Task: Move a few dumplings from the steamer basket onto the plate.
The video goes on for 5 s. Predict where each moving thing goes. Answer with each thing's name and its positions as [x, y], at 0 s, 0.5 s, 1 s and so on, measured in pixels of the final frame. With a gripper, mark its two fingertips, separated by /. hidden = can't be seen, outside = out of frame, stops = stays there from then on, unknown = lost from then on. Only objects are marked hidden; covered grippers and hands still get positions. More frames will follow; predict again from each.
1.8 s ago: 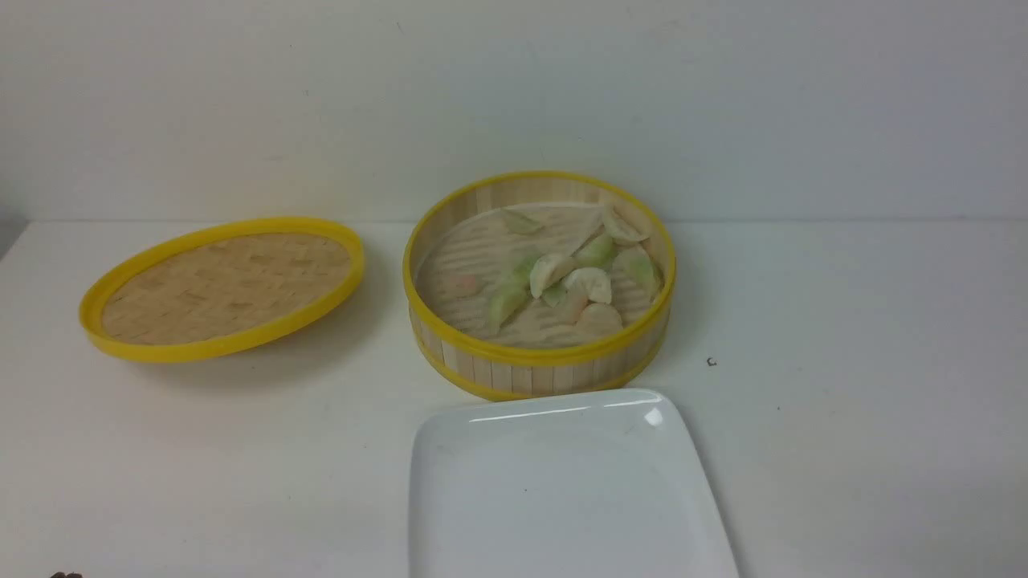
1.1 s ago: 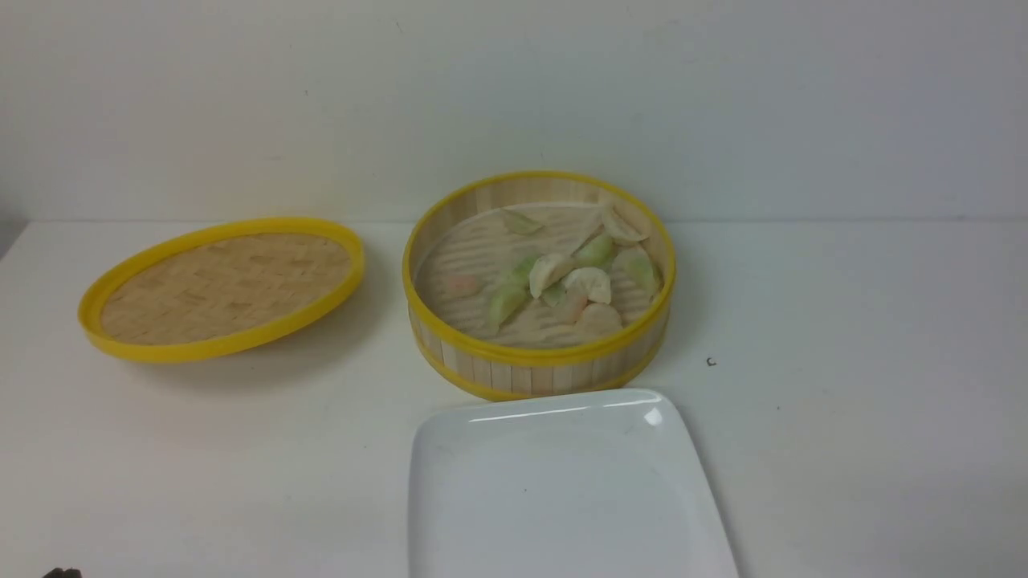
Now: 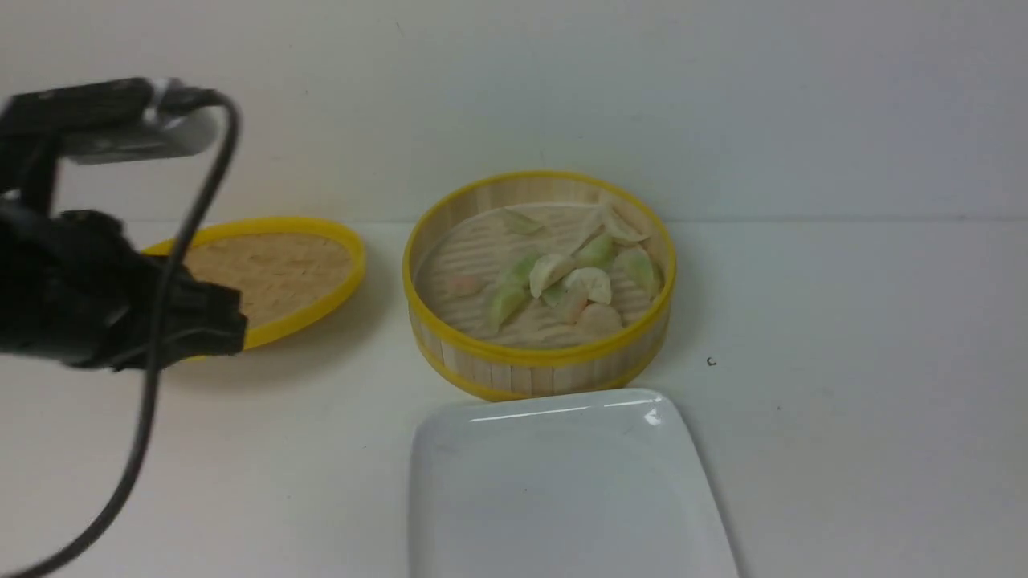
green dumpling: [508, 305] [508, 305] hidden hidden hidden [527, 531] stops
white dumpling: [589, 284] [589, 284] [589, 284] [589, 284] [589, 284] [589, 284] [589, 284] [598, 265] [611, 232] [625, 199] [621, 324]
robot's left gripper: [229, 333]/[229, 333] [443, 281]/[443, 281] [487, 266]/[506, 277] [482, 304]/[505, 316] [470, 290]/[500, 305] [516, 490]/[550, 515] [437, 339]/[443, 343] [214, 407]/[214, 407] [98, 431]/[98, 431] [90, 430]/[90, 430] [75, 422]/[75, 422]
robot's right gripper: outside outside outside outside outside outside [826, 265]/[827, 265] [608, 262]/[633, 256] [589, 291]/[615, 286] [638, 206]/[655, 202] [622, 443]/[639, 436]

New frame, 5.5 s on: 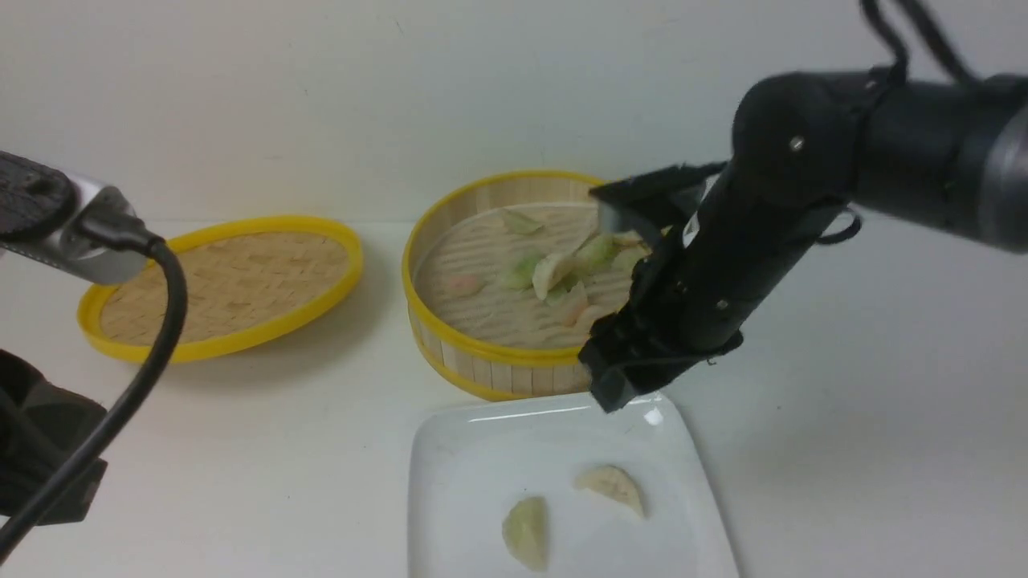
robot's left gripper: [75, 422]/[75, 422] [94, 387]/[94, 387] [143, 351]/[143, 351] [19, 482]/[19, 482] [13, 514]/[13, 514] outside outside stops
robot's right gripper: [605, 400]/[649, 378] outside outside outside outside outside outside outside outside outside outside

